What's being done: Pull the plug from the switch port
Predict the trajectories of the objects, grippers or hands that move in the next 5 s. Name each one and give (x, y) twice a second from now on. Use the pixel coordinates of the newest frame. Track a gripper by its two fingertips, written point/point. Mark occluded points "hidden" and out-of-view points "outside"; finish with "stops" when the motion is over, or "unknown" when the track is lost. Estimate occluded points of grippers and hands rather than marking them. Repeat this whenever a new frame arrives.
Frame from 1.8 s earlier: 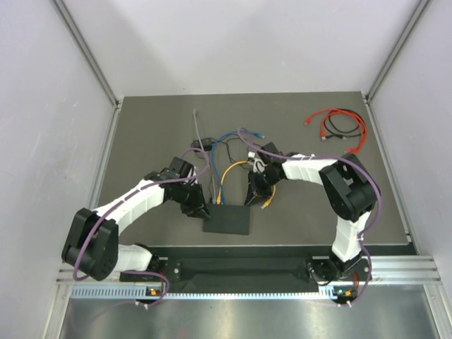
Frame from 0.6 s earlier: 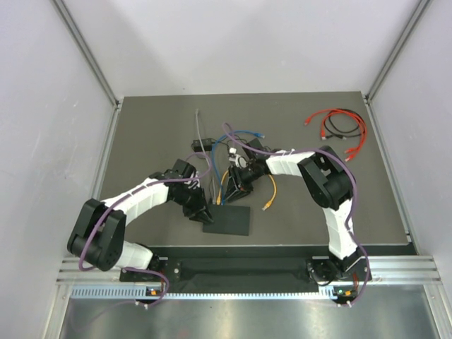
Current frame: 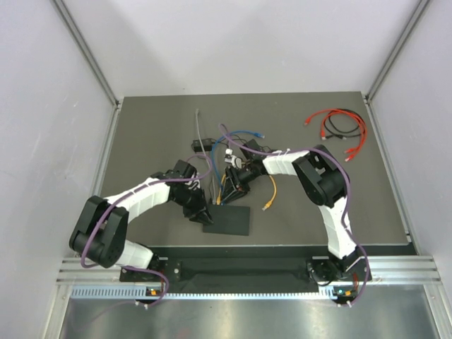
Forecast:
black network switch: (227, 220) (227, 220) (227, 220) (227, 220) (226, 218) (225, 215) (226, 213) (227, 210) (228, 203) (230, 211) (230, 217)
blue ethernet cable: (226, 153) (226, 153) (226, 153) (226, 153) (225, 152) (225, 151) (225, 149) (225, 147) (226, 143) (224, 148) (221, 151)
yellow ethernet cable: (247, 181) (247, 181) (247, 181) (247, 181) (246, 180) (244, 179) (245, 177) (244, 175) (244, 171) (243, 174) (242, 176)
grey ethernet cable: (206, 156) (206, 156) (206, 156) (206, 156) (204, 156) (202, 155) (203, 152) (202, 150) (203, 145) (202, 152) (202, 157)
robot's right gripper: (221, 201)/(224, 202) (221, 203)/(223, 204) (222, 204)/(224, 204) (223, 204)/(223, 204) (220, 201)/(221, 201) (219, 199)/(219, 200) (223, 195)/(224, 195) (221, 195)/(222, 195) (224, 186)/(225, 186) (222, 199)/(222, 199) (223, 201)/(223, 201)

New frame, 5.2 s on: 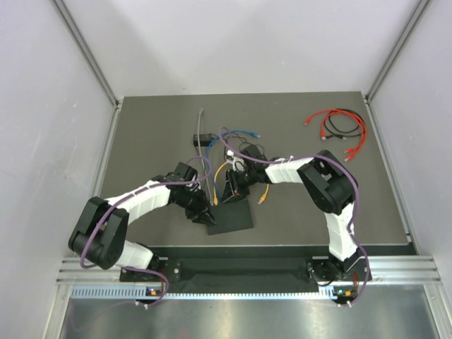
blue ethernet cable: (221, 151) (221, 151) (221, 151) (222, 147) (223, 143) (225, 117) (257, 96) (338, 84) (361, 114) (356, 125) (349, 127)
robot's left gripper: (212, 223)/(215, 221) (213, 224)/(215, 222) (213, 224)/(216, 222) (215, 225)/(217, 224) (214, 221)/(217, 220) (214, 218)/(217, 217) (215, 214)/(218, 213) (215, 213)/(218, 212) (215, 212)/(218, 211) (213, 213)/(216, 212) (211, 214)/(214, 213)
robot's right gripper: (221, 203)/(223, 203) (219, 203)/(220, 204) (220, 203)/(220, 203) (219, 191)/(219, 191) (220, 178)/(220, 178) (218, 129)/(218, 129) (253, 101)/(253, 101) (327, 89)/(327, 90) (351, 110)/(352, 110) (337, 120)/(337, 120) (315, 114)/(324, 121)

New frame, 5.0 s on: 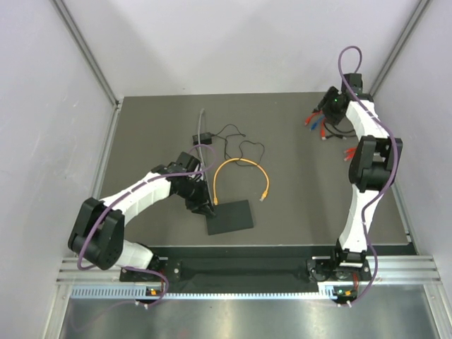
yellow ethernet cable: (242, 175) (242, 175) (242, 175) (242, 175) (242, 175) (242, 175) (242, 175) (242, 175) (242, 176) (240, 171) (236, 162)
robot's left gripper: (211, 214)/(214, 213) (212, 214)/(215, 213) (204, 216)/(208, 215) (202, 223)/(206, 221) stops
robot's right gripper: (314, 113)/(323, 121) (278, 131)/(286, 135) (228, 174)/(234, 175) (215, 194)/(221, 195) (217, 201)/(221, 202) (215, 201)/(218, 202) (216, 204)/(218, 204) (216, 204)/(218, 205) (217, 204)/(218, 205) (214, 200)/(215, 201) (214, 187)/(215, 187)

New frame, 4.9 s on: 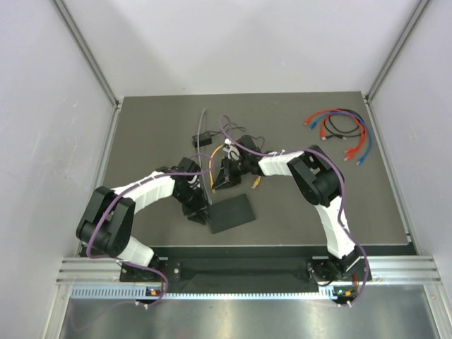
yellow ethernet cable: (236, 162) (235, 146) (229, 115) (244, 123) (253, 98) (311, 80) (339, 99) (345, 114) (344, 117) (343, 121) (343, 121)
robot's left gripper: (205, 223)/(210, 221) (206, 222)/(210, 220) (207, 218)/(212, 217) (207, 216)/(212, 215) (207, 217)/(211, 216) (207, 217)/(211, 216) (207, 217)/(211, 216) (207, 218)/(212, 216) (207, 218)/(211, 216) (204, 217)/(209, 215) (196, 218)/(201, 215)
robot's right gripper: (214, 188)/(214, 188) (212, 172)/(213, 172) (213, 136)/(214, 136) (229, 147)/(230, 147) (232, 127)/(233, 127) (273, 92)/(274, 92) (327, 118)/(327, 119) (325, 129)/(325, 129) (319, 130)/(322, 131) (312, 127)/(318, 132) (252, 154)/(258, 156)

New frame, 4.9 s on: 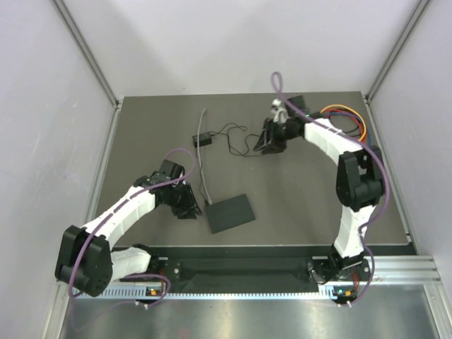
grey ethernet cable: (201, 156) (201, 156) (201, 156) (207, 152) (211, 150) stops
robot's left gripper: (196, 217)/(201, 214) (200, 219)/(203, 216) (203, 218)/(206, 216) (204, 208)/(207, 206) (202, 200)/(205, 199) (204, 205)/(207, 204) (206, 209)/(209, 207) (206, 213)/(210, 211) stops
robot's right gripper: (256, 150)/(262, 153) (256, 182)/(257, 182) (258, 205)/(258, 205) (253, 215)/(253, 215) (252, 191)/(254, 190) (230, 182)/(237, 181) (217, 187)/(223, 189) (218, 194)/(222, 196) (218, 194)/(220, 196) stops

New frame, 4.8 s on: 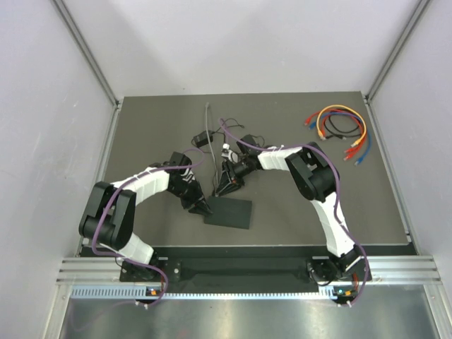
black network switch: (228, 213) (228, 213) (227, 212) (226, 209) (226, 205) stops
robot's right gripper: (217, 194)/(219, 195) (217, 195)/(218, 196) (217, 195)/(217, 195) (214, 191)/(214, 192) (215, 185)/(215, 185) (216, 175)/(217, 175) (217, 185)/(221, 186) (212, 186)/(216, 187) (213, 187)/(216, 188) (213, 189)/(215, 190) (213, 191)/(213, 191)

